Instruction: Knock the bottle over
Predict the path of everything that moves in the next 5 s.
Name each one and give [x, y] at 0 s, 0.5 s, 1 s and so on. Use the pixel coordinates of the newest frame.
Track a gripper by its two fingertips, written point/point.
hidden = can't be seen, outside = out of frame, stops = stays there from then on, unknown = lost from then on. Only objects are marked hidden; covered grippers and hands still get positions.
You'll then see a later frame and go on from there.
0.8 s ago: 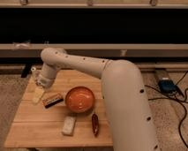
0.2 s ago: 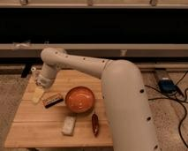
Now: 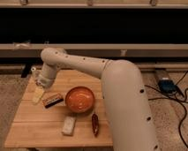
clear plastic bottle with white cap: [38, 80] [38, 80] [38, 80] [38, 80] [38, 80] [38, 80] [38, 80] [38, 80] [38, 80] [35, 81] [30, 93]
robot's right gripper: [45, 94]/[36, 108] [45, 94]/[36, 108] [45, 94]/[36, 108] [46, 93]/[37, 106] [54, 84]/[46, 96] [54, 81]/[47, 93] [50, 77]/[43, 91] [44, 74]/[37, 89] [39, 74]/[32, 87] [30, 75]/[23, 86] [26, 80]/[18, 92]

